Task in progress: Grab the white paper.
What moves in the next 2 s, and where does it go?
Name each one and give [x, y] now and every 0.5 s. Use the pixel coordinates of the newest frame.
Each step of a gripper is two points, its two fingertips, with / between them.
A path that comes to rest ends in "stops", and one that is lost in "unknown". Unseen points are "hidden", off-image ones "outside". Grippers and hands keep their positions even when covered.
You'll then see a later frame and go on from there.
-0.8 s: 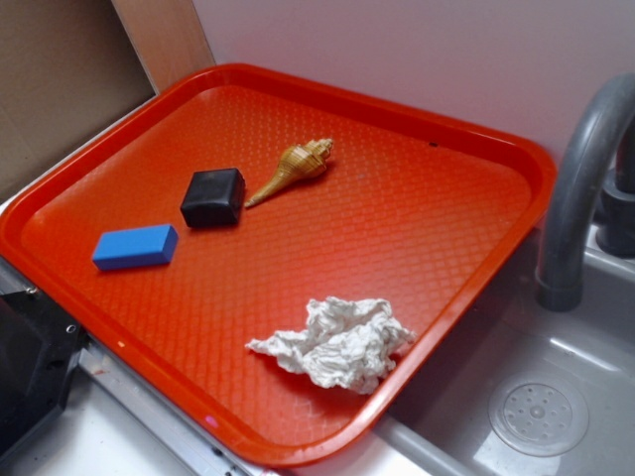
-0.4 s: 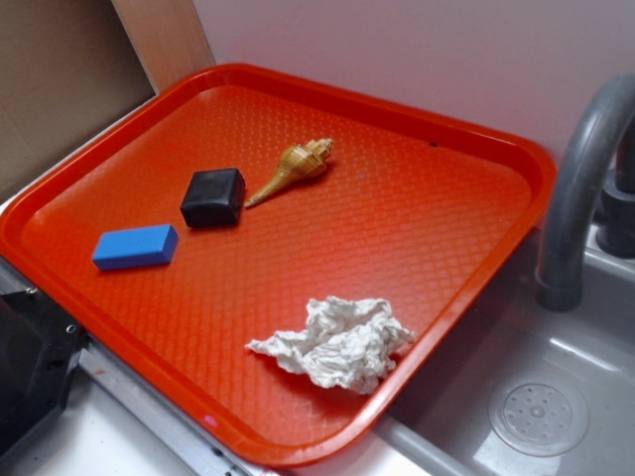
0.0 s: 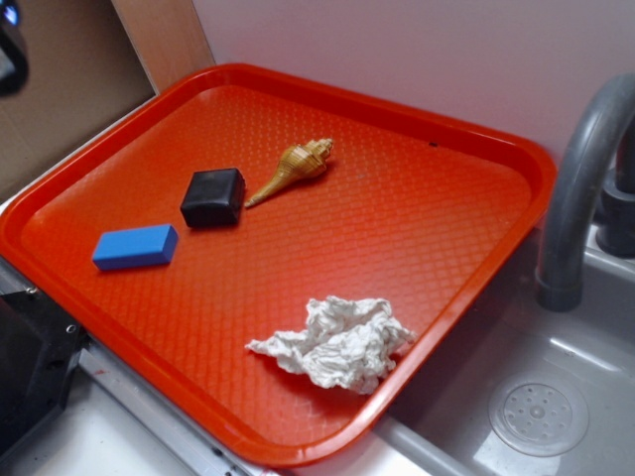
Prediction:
robot's right gripper: [33, 22]/[41, 63] [209, 111]/[191, 184] [319, 240]/[314, 322] [355, 319]/[348, 400] [373, 350]/[369, 407]

